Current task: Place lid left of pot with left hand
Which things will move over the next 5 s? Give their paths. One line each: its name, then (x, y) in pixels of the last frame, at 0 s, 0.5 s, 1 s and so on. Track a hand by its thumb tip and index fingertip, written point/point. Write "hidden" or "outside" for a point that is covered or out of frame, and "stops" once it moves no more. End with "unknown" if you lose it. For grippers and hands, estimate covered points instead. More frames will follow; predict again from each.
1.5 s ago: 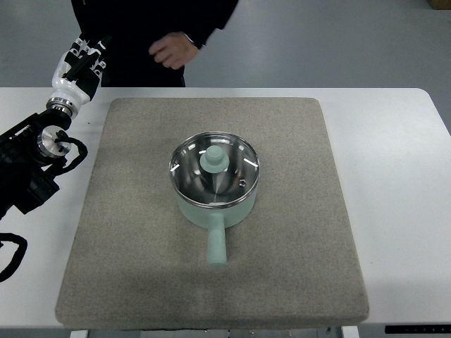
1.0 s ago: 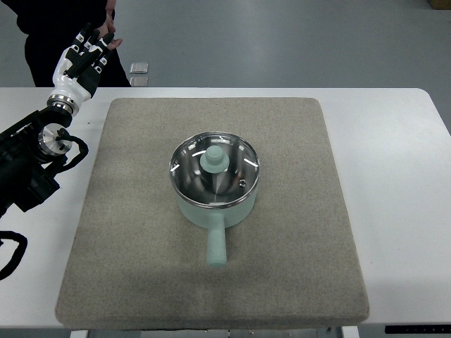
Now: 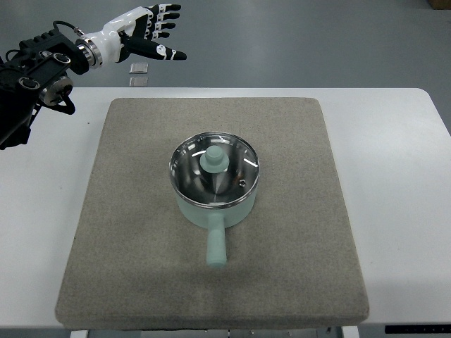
white and black robot hand: (185, 57)/(180, 7) (185, 91)/(211, 47) (185, 125)/(243, 87) (180, 142)/(246, 111) (175, 153)/(242, 130) (170, 165)/(238, 149) (166, 166)/(235, 156) (170, 164)/(238, 156) (175, 163)/(244, 154) (181, 163)/(249, 152) (185, 166)/(253, 155)

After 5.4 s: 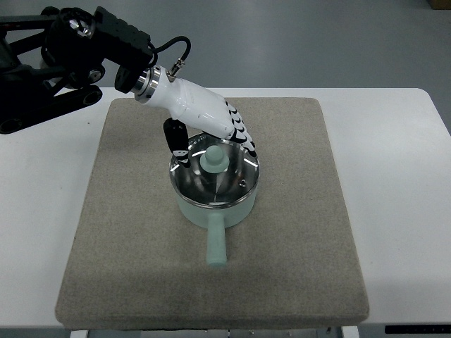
glass lid with mint green knob: (214, 169) (214, 169) (214, 169) (213, 170) (213, 169) (217, 163) (209, 151) (181, 130) (120, 123) (96, 133) (109, 140)
white and black robot hand: (188, 168)/(254, 156) (195, 165)/(239, 161) (201, 162)/(229, 163) (203, 161)/(223, 163) (203, 160)/(223, 162) (209, 151)/(230, 151) (201, 140)/(221, 139) (173, 120)/(192, 118) (112, 113)/(131, 109) (88, 125)/(106, 120) (100, 133)/(118, 127)

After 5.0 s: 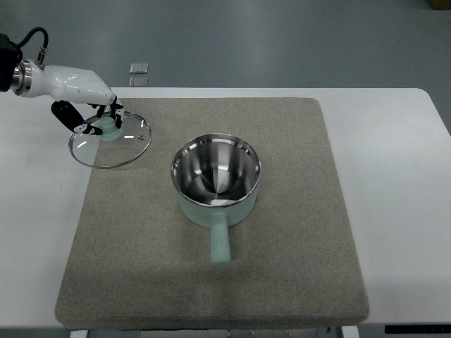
glass lid with mint green knob: (110, 139) (130, 155) (135, 158) (135, 161) (135, 164) stops
white and black robot hand: (101, 133)/(118, 127) (121, 150)/(138, 145) (126, 152)/(143, 148) (125, 154)/(143, 149) (126, 149)/(151, 138) outside outside outside outside (114, 20)/(96, 17) (91, 4)/(74, 3)

